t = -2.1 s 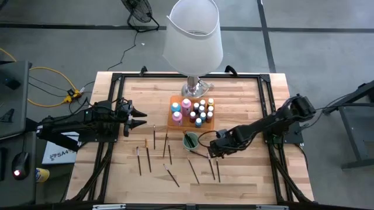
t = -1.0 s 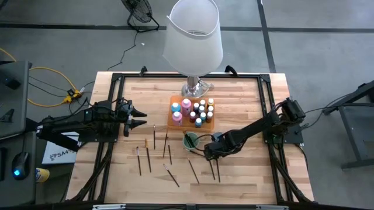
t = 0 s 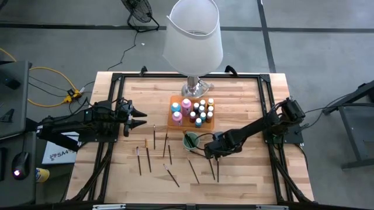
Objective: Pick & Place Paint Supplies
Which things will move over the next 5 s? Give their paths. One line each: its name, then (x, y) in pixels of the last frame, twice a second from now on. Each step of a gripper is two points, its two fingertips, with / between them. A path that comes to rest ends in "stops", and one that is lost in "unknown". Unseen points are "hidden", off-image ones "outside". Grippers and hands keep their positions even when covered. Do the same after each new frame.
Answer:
thin black paintbrush: (218, 170) (219, 171) (220, 171) (211, 157) (200, 141) (189, 137) (190, 140) stops
robot's right gripper: (218, 157)/(220, 156) (218, 157)/(220, 157) (220, 158)/(220, 158) (215, 148)/(215, 148) (203, 122)/(203, 122) (187, 125)/(187, 125) (190, 130)/(190, 130) (191, 131)/(191, 131) (188, 138)/(190, 132) (207, 149)/(210, 145) (211, 152)/(215, 150)

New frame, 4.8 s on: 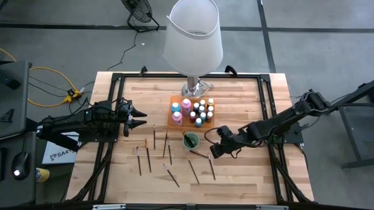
robot's right gripper: (212, 151)/(215, 149) (207, 154)/(211, 152) (207, 157)/(211, 154) (207, 154)/(211, 152) (212, 153)/(216, 151) (216, 157)/(219, 156) (215, 155)/(218, 155) (213, 153)/(217, 154) (215, 153)/(216, 153) (215, 154)/(215, 154) (211, 146)/(212, 146)

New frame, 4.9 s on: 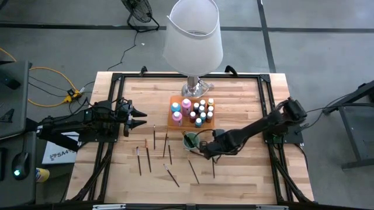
thin black paintbrush: (213, 165) (202, 153) (190, 142) (187, 141) stops
robot's right gripper: (212, 149)/(212, 149) (206, 123)/(206, 123) (188, 127)/(188, 127) (184, 136)/(184, 136) (186, 138)/(187, 138) (189, 141)/(191, 134) (203, 151)/(205, 144) (205, 160)/(207, 155) (210, 154)/(209, 149) (224, 142)/(223, 136) (231, 139)/(230, 133)

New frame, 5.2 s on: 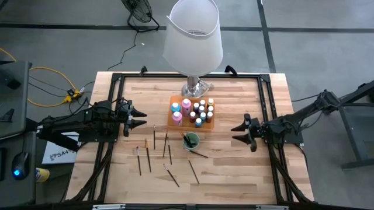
robot's left gripper: (147, 115)/(147, 121) (147, 115)/(147, 121) (147, 116)/(147, 121) (147, 115)/(147, 121) (147, 115)/(147, 121) (147, 115)/(147, 121) (147, 117)/(149, 120) (150, 118)/(155, 119) (151, 122)/(157, 122) (151, 124)/(157, 125) (150, 125)/(156, 125)
robot's right gripper: (232, 137)/(231, 131) (235, 128)/(234, 122) (236, 119)/(236, 113) stops

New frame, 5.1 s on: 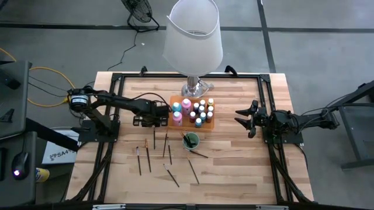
thin black paintbrush: (154, 137) (152, 137) (150, 137) (150, 133) (162, 130) (180, 132) (191, 139) stops
robot's left gripper: (151, 125)/(155, 125) (152, 124)/(154, 124) (153, 125)/(153, 125) (153, 119)/(153, 119) (168, 115)/(168, 115) (185, 127)/(185, 127) (196, 136)/(196, 136) (198, 133)/(198, 133) (197, 133)/(197, 134) (193, 127)/(192, 132) (160, 122)/(162, 125)

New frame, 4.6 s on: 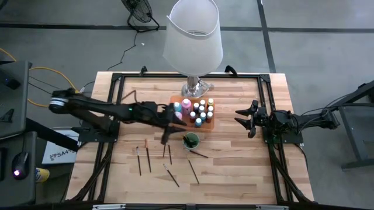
paintbrush with silver ferrule: (139, 161) (139, 161) (139, 161) (139, 161) (139, 161) (139, 161) (139, 161) (140, 161) (141, 162) (146, 161) (164, 153)
robot's left gripper: (188, 125)/(187, 130) (152, 122)/(154, 125) (133, 135)/(137, 136) (135, 146)/(140, 146) (133, 148)/(140, 148) (134, 149)/(141, 148) (135, 149)/(139, 149) (137, 149)/(138, 149) (139, 151)/(139, 151) (150, 147)/(150, 147) (173, 139)/(173, 139)

